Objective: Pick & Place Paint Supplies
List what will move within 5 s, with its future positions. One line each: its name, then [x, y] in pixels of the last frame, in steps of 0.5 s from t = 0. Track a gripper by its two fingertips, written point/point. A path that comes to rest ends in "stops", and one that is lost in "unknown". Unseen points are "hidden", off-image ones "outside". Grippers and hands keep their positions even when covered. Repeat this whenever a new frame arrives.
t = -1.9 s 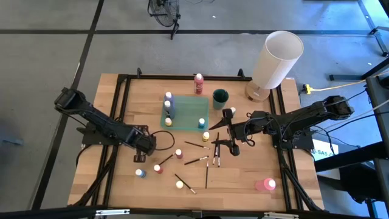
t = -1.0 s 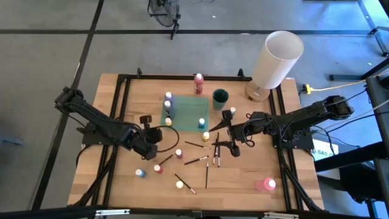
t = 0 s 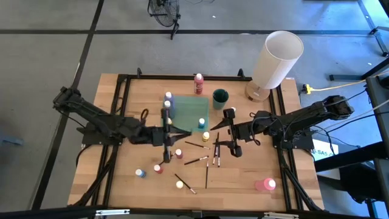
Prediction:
thin black paintbrush: [190, 132] [202, 144] [206, 141] [211, 137] [212, 136] [213, 135] [214, 135] [214, 135] [217, 129] [220, 119] [224, 110]
robot's left gripper: [192, 134]/[192, 134] [205, 150]/[205, 150] [206, 142]/[206, 142] [212, 138]/[212, 138] [213, 136]/[213, 136] [214, 136]/[214, 136] [214, 136]/[214, 136] [215, 136]/[215, 136] [214, 136]/[214, 136] [207, 125]/[208, 132] [176, 109]/[178, 116]
robot's right gripper: [212, 143]/[210, 130] [215, 152]/[211, 139] [213, 146]/[211, 133] [213, 149]/[210, 135] [213, 148]/[210, 135] [213, 146]/[210, 135] [212, 144]/[210, 135] [211, 140]/[210, 136] [210, 137]/[210, 136] [210, 130]/[210, 129] [223, 110]/[223, 109]

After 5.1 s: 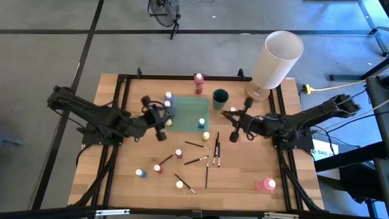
thin black paintbrush: [222, 113] [213, 95] [215, 94] [222, 90] [220, 91] [221, 93] [222, 94] stops
robot's left gripper: [170, 107]/[173, 114] [155, 103]/[158, 108] [153, 106]/[156, 111] [163, 110]/[165, 115] [165, 111]/[166, 114] [166, 115]/[167, 119] [166, 116]/[167, 119] [166, 117]/[167, 119] [167, 119]/[167, 122] stops
robot's right gripper: [220, 112]/[220, 111] [210, 95]/[211, 94] [213, 90]/[214, 90] [221, 84]/[221, 84] [217, 83]/[217, 82] [217, 84]/[217, 83] [217, 85]/[218, 83] [209, 98]/[210, 90] [236, 140]/[226, 133] [230, 122]/[231, 115] [233, 117]/[239, 109]

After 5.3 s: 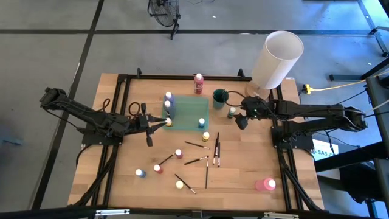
robot's right gripper: [234, 116]/[241, 108] [230, 114]/[237, 106] [228, 114]/[235, 105] [228, 114]/[235, 106] [228, 114]/[235, 106] [228, 114]/[234, 106] [230, 112]/[234, 108] [230, 112]/[233, 108] [230, 113]/[233, 110] [229, 114]/[231, 110] [227, 116]/[229, 112]

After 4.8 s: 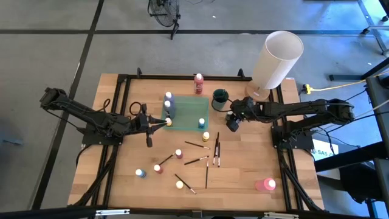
small green paint bottle: [229, 116] [227, 117] [227, 119] [227, 118] [226, 122] [224, 120] [216, 117] [207, 113] [204, 113] stops
robot's left gripper: [167, 122]/[167, 123] [167, 122]/[167, 123] [167, 122]/[167, 123] [167, 121]/[167, 124] [167, 120]/[167, 125] [166, 118]/[167, 124] [166, 118]/[167, 125] [164, 116]/[166, 123] [159, 112]/[161, 119] [159, 112]/[161, 119] [155, 107]/[157, 114]
robot's right gripper: [228, 115]/[230, 112] [226, 117]/[228, 113] [225, 118]/[227, 115] [225, 118]/[228, 114] [225, 121]/[227, 117] [223, 121]/[225, 116] [215, 118]/[216, 114] [206, 114]/[207, 110] [203, 113]/[204, 109] [204, 113]/[205, 109] [203, 116]/[204, 112]

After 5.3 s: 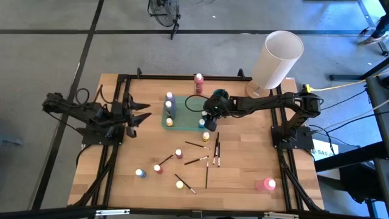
robot's right gripper: [203, 116]/[205, 112] [203, 117]/[205, 112] [203, 119]/[205, 112] [202, 120]/[205, 110] [213, 124]/[215, 113] [236, 145]/[241, 134] [233, 142]/[239, 131] [247, 137]/[252, 124] [253, 125]/[260, 117] [247, 129]/[254, 120] [244, 132]/[251, 124]

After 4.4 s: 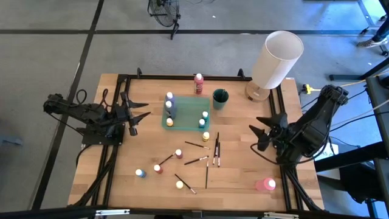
robot's right gripper: [249, 127]/[256, 118] [244, 132]/[252, 123] [240, 136]/[248, 127] [235, 142]/[243, 135] [228, 154]/[237, 148] [225, 156]/[234, 150] [219, 162]/[228, 158] [214, 167]/[223, 163] [217, 167]/[227, 163] [221, 165]/[231, 161] [223, 165]/[231, 163]

